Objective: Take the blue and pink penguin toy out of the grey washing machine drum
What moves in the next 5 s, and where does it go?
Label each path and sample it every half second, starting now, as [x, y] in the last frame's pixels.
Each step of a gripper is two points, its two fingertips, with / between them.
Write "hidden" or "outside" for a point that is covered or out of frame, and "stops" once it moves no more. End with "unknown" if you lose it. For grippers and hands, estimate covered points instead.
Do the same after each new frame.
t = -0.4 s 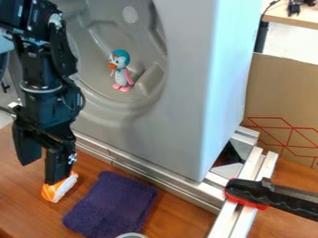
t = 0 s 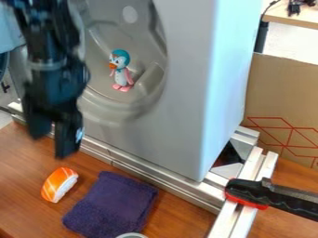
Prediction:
blue and pink penguin toy: [121, 71] [121, 71] [121, 71] [121, 71] [121, 71] [121, 71] [123, 69] [107, 75] [69, 100] [52, 128] [59, 143]
black robot gripper: [38, 137]/[65, 157] [49, 105]/[76, 120] [60, 74]/[87, 84] [82, 67]/[109, 76] [97, 68]/[123, 77] [102, 69]/[128, 78] [109, 67]/[129, 73] [95, 70]/[113, 76] [54, 91]/[76, 98] [34, 117]/[59, 125] [42, 132]/[65, 142]

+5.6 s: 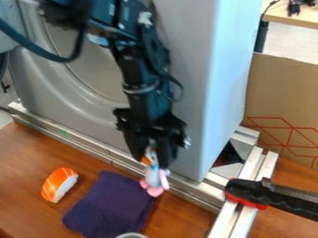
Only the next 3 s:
blue and pink penguin toy: [155, 168] [160, 191] [166, 205] [167, 214] [164, 220] [162, 226] [161, 230]
black robot gripper: [141, 160]/[164, 168] [144, 182]/[170, 193] [149, 198]/[176, 209] [150, 209]/[177, 220] [147, 217]/[174, 227] [144, 224]/[172, 234] [142, 229]/[170, 236]

